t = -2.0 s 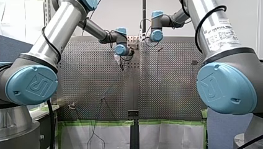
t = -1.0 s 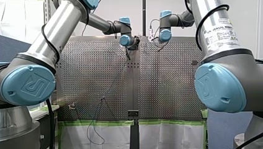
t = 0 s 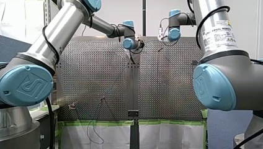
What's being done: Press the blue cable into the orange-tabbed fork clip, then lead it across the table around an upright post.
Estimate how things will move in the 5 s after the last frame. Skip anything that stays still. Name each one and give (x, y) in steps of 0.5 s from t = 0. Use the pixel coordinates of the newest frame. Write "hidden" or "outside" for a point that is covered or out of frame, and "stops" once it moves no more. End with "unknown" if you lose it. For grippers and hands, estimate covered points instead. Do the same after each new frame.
blue cable: (111, 88) (112, 87) (113, 86) (116, 86) (118, 84) (119, 82) (121, 82) (123, 82) (124, 81) (125, 81) (126, 80)
robot's left gripper: (142, 44) (142, 46) (142, 49) (144, 58) (144, 59) (143, 60) (141, 61) stops
robot's right gripper: (172, 38) (175, 40) (174, 48) (174, 61) (174, 67) (175, 71) (176, 75) (177, 83) (178, 88) (179, 93) (180, 96)

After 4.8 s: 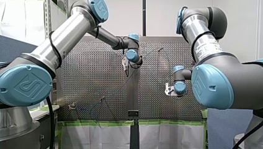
blue cable: (126, 81) (127, 79) (128, 78) (129, 76) stops
robot's left gripper: (140, 62) (140, 62) (140, 62) (140, 62) (140, 62) (140, 62) (139, 62) (140, 62) (142, 58) (145, 56) (144, 54)
robot's right gripper: (180, 93) (181, 102) (184, 109) (187, 112) (190, 115) (192, 117) (193, 122) (190, 127) (189, 125) (189, 120) (187, 117)

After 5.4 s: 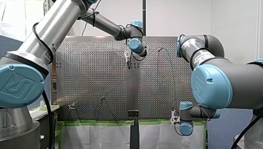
blue cable: (130, 77) (131, 77) (131, 78) (131, 89) (125, 112) (120, 123) (116, 129) (115, 131) (116, 131) stops
robot's left gripper: (144, 53) (144, 55) (141, 55) (140, 55) (140, 55) (139, 55) (140, 56) (142, 56) (146, 50) (149, 43) (154, 32)
robot's right gripper: (187, 117) (191, 118) (187, 126) (179, 116) (177, 114) (179, 111) (179, 115) stops

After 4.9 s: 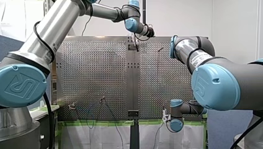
blue cable: (118, 131) (117, 131) (117, 131) (117, 131) (117, 130) (118, 129) (120, 127) (122, 124) (122, 122) (120, 120) (120, 118)
robot's left gripper: (153, 34) (156, 40) (155, 44) (152, 45) (150, 45) (149, 45) (149, 45) (149, 45) (150, 45) (150, 45) (153, 44)
robot's right gripper: (179, 114) (179, 114) (179, 114) (178, 114) (178, 114) (178, 107) (178, 95) (176, 82) (177, 78) (179, 71) (180, 62)

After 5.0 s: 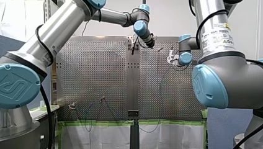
blue cable: (120, 118) (121, 116) (122, 115) (123, 114) (123, 113) (123, 109) (123, 104) (120, 97) (117, 89) (115, 86) (115, 85)
robot's left gripper: (153, 44) (154, 44) (157, 44) (150, 48) (153, 45) (159, 43) (160, 39) (153, 41) (150, 41) (146, 41) (146, 41)
robot's right gripper: (180, 62) (181, 52) (182, 39) (183, 33) (180, 32) (177, 31) (174, 30) (173, 29) (173, 29) (174, 30) (176, 32)

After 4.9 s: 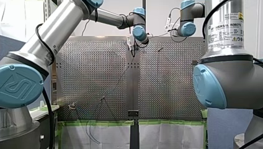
blue cable: (115, 85) (116, 85) (117, 86) (117, 85) (117, 85) (117, 85) (118, 84) (119, 83) (122, 83) (124, 82) (125, 82)
robot's left gripper: (146, 41) (146, 44) (147, 49) (147, 51) (144, 54) (142, 56) stops
robot's right gripper: (175, 32) (178, 35) (180, 37) (182, 41) (182, 47) (181, 54) (180, 60) (179, 66) (179, 78) (179, 85) (179, 92)

